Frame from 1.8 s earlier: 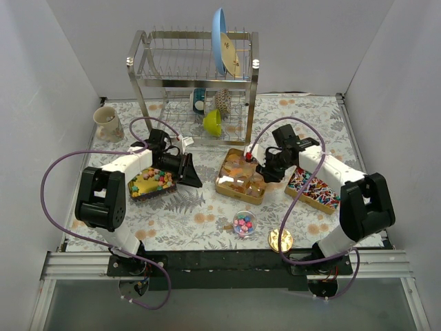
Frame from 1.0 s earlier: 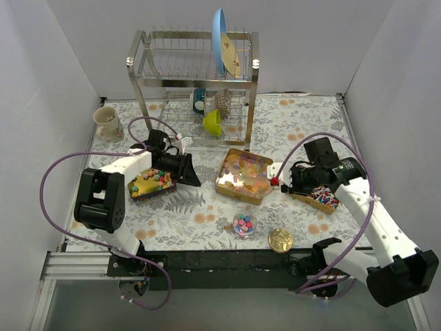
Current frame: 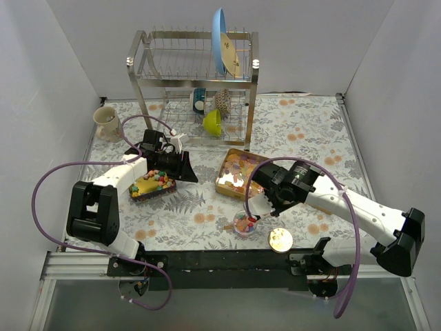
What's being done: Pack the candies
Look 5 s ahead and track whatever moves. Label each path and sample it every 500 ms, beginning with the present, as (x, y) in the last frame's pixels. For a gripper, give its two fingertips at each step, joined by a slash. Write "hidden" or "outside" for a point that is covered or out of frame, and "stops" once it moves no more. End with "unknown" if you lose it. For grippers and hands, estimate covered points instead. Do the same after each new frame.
gold tin of pastel gummy candies: (244, 177) (244, 177) (247, 177) (248, 177) (248, 177) (229, 177) (212, 179) stops
gold tin of lollipops: (315, 189) (315, 189) (315, 189) (315, 189) (315, 189) (315, 189) (315, 189) (315, 189) (308, 189) (279, 187) (268, 186)
clear plastic scoop: (262, 214) (266, 208) (284, 194) (288, 189) (288, 188) (290, 188) (298, 181) (347, 173) (349, 175) (337, 174) (310, 182)
robot's left gripper: (193, 180)/(198, 180) (201, 175)/(205, 176) (214, 170)/(220, 171) (211, 173)/(218, 174) (219, 171)/(226, 172) (197, 176)/(204, 175) (209, 156)/(217, 158) (277, 174)/(283, 179) (288, 178)/(297, 184) (264, 183)/(273, 188) (256, 170)/(263, 174)
robot's right gripper: (291, 198)/(287, 191) (289, 186)/(286, 179) (317, 194)/(318, 186) (316, 195)/(318, 187) (316, 194)/(318, 187) (316, 196)/(319, 188) (316, 187)/(319, 180) (360, 188)/(367, 185) (362, 190)/(369, 187) (352, 190)/(359, 187) (330, 191)/(331, 184)

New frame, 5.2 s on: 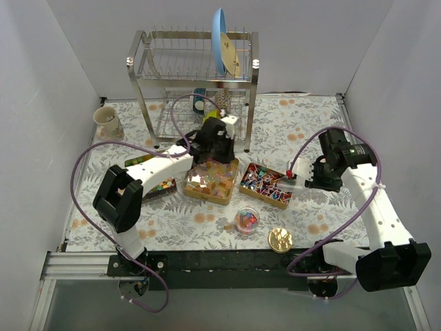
clear plastic scoop: (298, 185) (296, 179) (283, 180) (274, 181) (263, 182) (259, 182) (263, 184) (268, 183) (272, 185) (279, 198) (267, 206)
robot's left gripper: (234, 158)/(235, 158) (225, 179)/(226, 179) (236, 180)/(237, 180) (222, 171)/(223, 171) (211, 172)/(212, 172) (205, 167)/(207, 167) (200, 165)/(204, 166) (196, 159)/(201, 160) (194, 159)/(199, 160) (192, 157)/(198, 158) (191, 156)/(197, 157)
robot's right gripper: (327, 189)/(328, 182) (326, 175)/(325, 168) (321, 170)/(319, 164) (307, 171)/(304, 165) (288, 178)/(287, 172) (282, 188)/(282, 183) (285, 194)/(286, 188) (294, 195)/(296, 189) (290, 197)/(291, 191) (302, 199)/(301, 192) (301, 191)/(298, 185)

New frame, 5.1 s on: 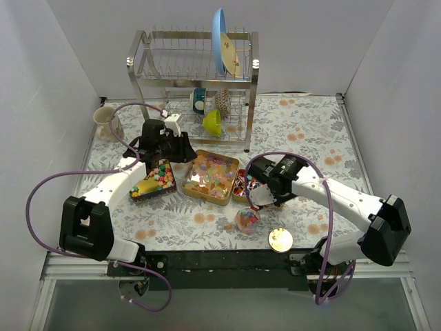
clear plastic scoop: (263, 208) (276, 194) (290, 179) (304, 159) (308, 148) stops
robot's left gripper: (190, 154)/(196, 155) (185, 153)/(192, 153) (185, 152)/(191, 152) (180, 164)/(188, 166) (181, 171)/(190, 175) (182, 168)/(193, 173) (178, 167)/(195, 175) (168, 166)/(186, 172) (161, 165)/(179, 168) stops
robot's right gripper: (301, 188)/(298, 181) (300, 181)/(296, 174) (320, 185)/(321, 177) (320, 169)/(327, 167) (315, 165)/(320, 163) (308, 167)/(319, 164) (294, 180)/(302, 160) (297, 241)/(282, 219) (294, 246)/(276, 227) (287, 248)/(270, 230) (288, 246)/(272, 227)

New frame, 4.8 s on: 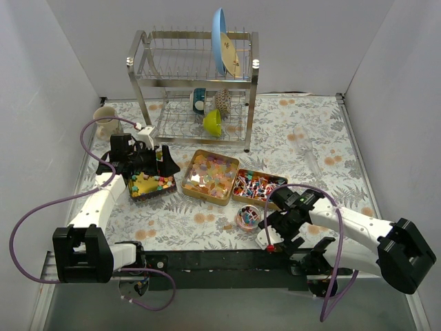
round gold lid: (280, 240) (276, 224) (253, 215) stops
robot's left gripper: (162, 165)/(180, 168) (164, 163)/(182, 166) (163, 165)/(181, 168) (160, 166)/(178, 168) (161, 166)/(179, 168) (194, 188)/(206, 200) (223, 213)/(230, 234) (235, 210)/(243, 232) (246, 209)/(252, 232) (248, 212)/(253, 232) (247, 213)/(253, 234)
robot's right gripper: (286, 247)/(270, 230) (281, 232)/(268, 211) (261, 221)/(250, 200) (257, 223)/(246, 203) (256, 222)/(245, 202) (261, 223)/(251, 201) (275, 205)/(275, 182) (276, 179)/(277, 177) (274, 184)/(274, 184) (258, 203)/(258, 203) (248, 214)/(248, 214)

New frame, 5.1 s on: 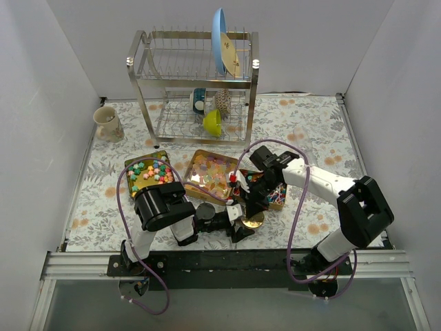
robot's right gripper: (247, 216)/(247, 216) (250, 216)/(250, 216) (255, 218)/(255, 218) (255, 215)/(255, 215) (253, 209)/(253, 209) (256, 210)/(256, 210) (259, 212)/(259, 212) (257, 212)/(257, 212) (256, 213)/(256, 213) (274, 231)/(269, 216) (268, 221)/(263, 200)

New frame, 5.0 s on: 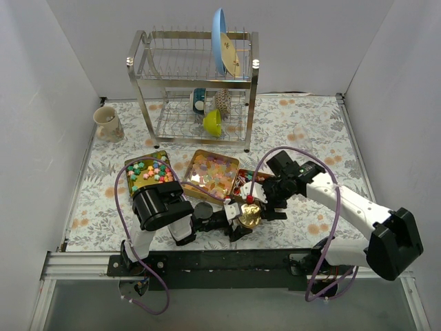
robot's right gripper: (267, 220)/(261, 199) (262, 217)/(249, 196) (260, 221)/(244, 202) (257, 225)/(244, 205) (255, 225)/(250, 203) (268, 233)/(264, 211) (265, 199)/(263, 177) (255, 215)/(244, 196) (257, 223)/(245, 204) (264, 225)/(253, 204) (276, 229)/(267, 209)

